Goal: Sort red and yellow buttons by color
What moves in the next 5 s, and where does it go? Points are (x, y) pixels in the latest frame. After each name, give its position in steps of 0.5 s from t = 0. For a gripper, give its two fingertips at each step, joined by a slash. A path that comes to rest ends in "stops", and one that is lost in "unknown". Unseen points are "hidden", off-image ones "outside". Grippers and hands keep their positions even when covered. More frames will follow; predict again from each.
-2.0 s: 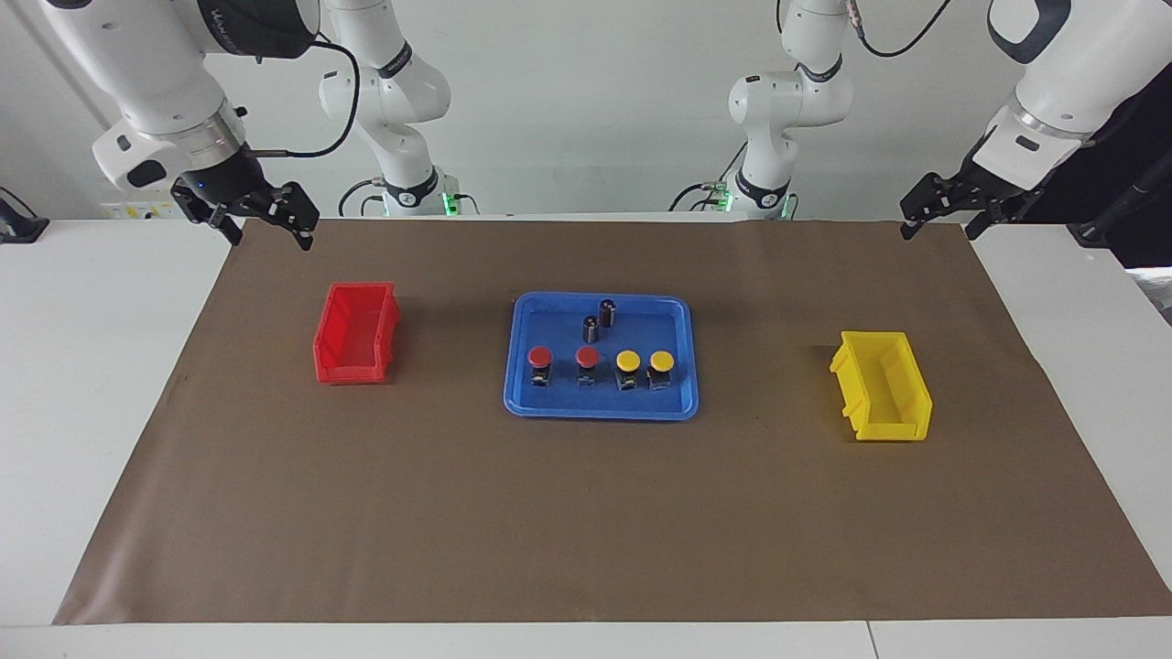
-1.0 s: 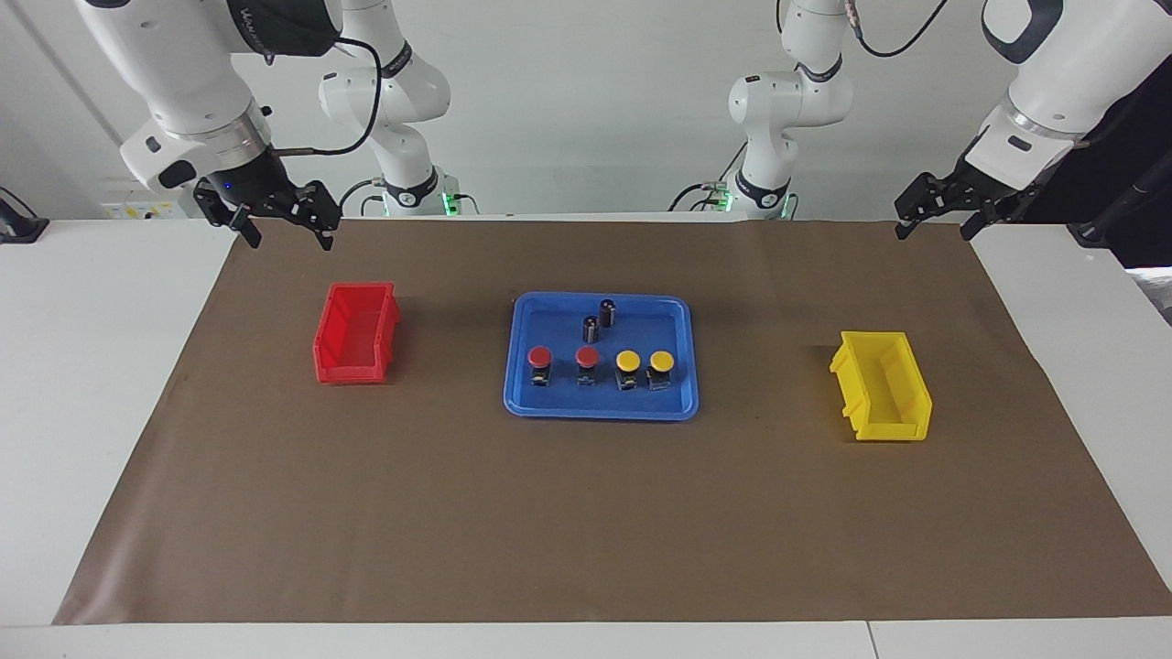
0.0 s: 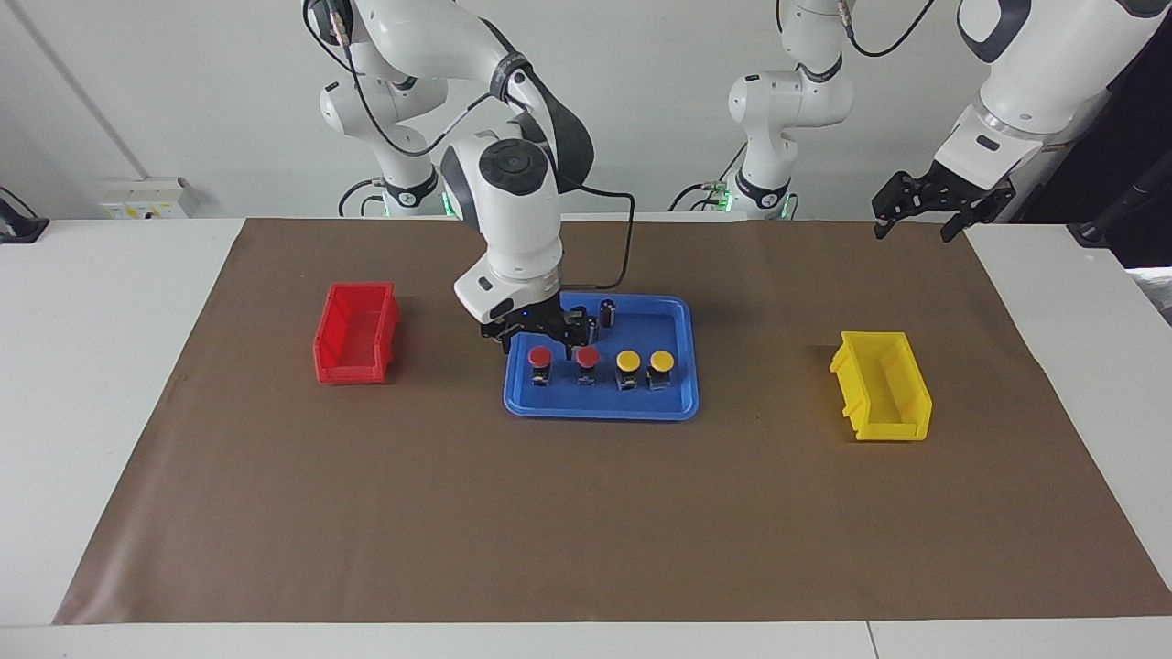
red push button: (540, 364) (540, 364) (540, 364) (540, 364) (524, 362) (419, 341) (332, 314) (347, 313) (359, 311) stops
yellow push button: (661, 368) (661, 368) (661, 368) (661, 368) (661, 368) (661, 368) (661, 368) (661, 368) (661, 368) (664, 365) (713, 359)
robot's left gripper: (883, 234)/(945, 236) (882, 235)/(943, 234) (882, 236)/(943, 234) (881, 237)/(941, 235) (880, 238)/(939, 236) (785, 296)/(839, 287) (670, 346)/(714, 337) (649, 359)/(688, 351) (646, 367)/(682, 359) (651, 370)/(670, 365) (687, 356)/(707, 349)
robot's right gripper: (510, 351)/(567, 356) (508, 348)/(559, 352) (515, 363)/(560, 367) (525, 362)/(564, 364) (524, 361)/(546, 362) (409, 341)/(434, 342) (315, 307)/(339, 305) (337, 309)/(359, 307) (349, 312)/(370, 309) stops

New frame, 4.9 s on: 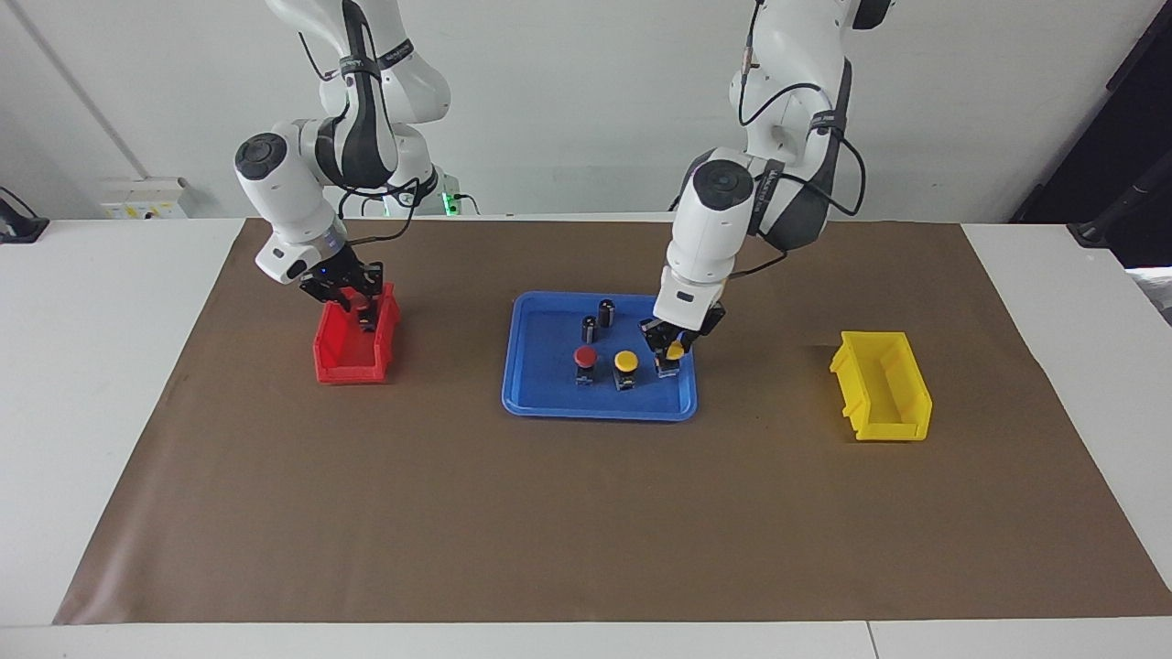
red push button: (586, 364) (586, 364) (586, 364) (586, 364) (586, 364) (586, 364) (586, 364) (586, 364) (583, 364) (570, 363) (439, 340)
yellow push button: (670, 357) (864, 365) (902, 358) (889, 362) (881, 366) stops
robot's left gripper: (662, 358)/(682, 351) (867, 362)/(888, 356) (916, 353)/(937, 349) (889, 356)/(909, 352) (874, 367)/(894, 364) (877, 344)/(922, 338) (910, 268)/(969, 266) (904, 250)/(966, 249) (904, 250)/(966, 250) (849, 293)/(906, 287) (664, 358)/(713, 346)
robot's right gripper: (350, 310)/(375, 306) (343, 308)/(372, 304) (390, 316)/(432, 313) (517, 355)/(564, 358) (551, 371)/(596, 375) (554, 370)/(598, 372) (555, 366)/(597, 368) (560, 363)/(601, 365) (568, 365)/(594, 366) (561, 365)/(584, 366) (409, 329)/(435, 329)

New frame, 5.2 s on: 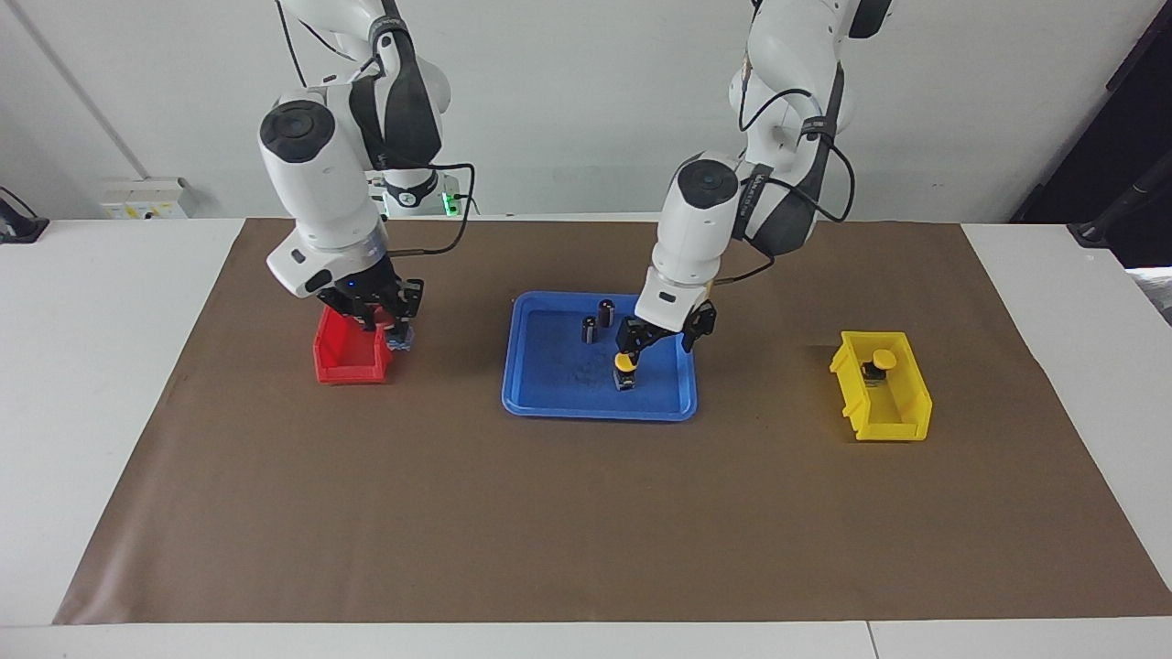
red push button: (392, 331) (337, 343) (341, 333) (344, 332) (350, 334) (355, 336) stops
yellow push button: (626, 368) (626, 368) (626, 368) (656, 369) (762, 368) (867, 367) (935, 372) (916, 389) (898, 400) stops
robot's left gripper: (634, 362)/(682, 351) (608, 379)/(650, 368) (613, 374)/(650, 364) (618, 372)/(639, 366) (670, 352)/(691, 343) (869, 347)/(891, 340) (939, 369)/(961, 363) (924, 383)/(945, 378) (903, 394)/(923, 389) (894, 403)/(915, 397) (884, 397)/(926, 386)
robot's right gripper: (373, 328)/(399, 328) (319, 342)/(345, 340) (320, 332)/(344, 330) (329, 335)/(352, 333) (335, 338)/(358, 337) (336, 338)/(362, 336) (314, 334)/(353, 331) (270, 296)/(332, 292) (227, 253)/(296, 251) (206, 253)/(276, 254) (211, 256)/(280, 256)

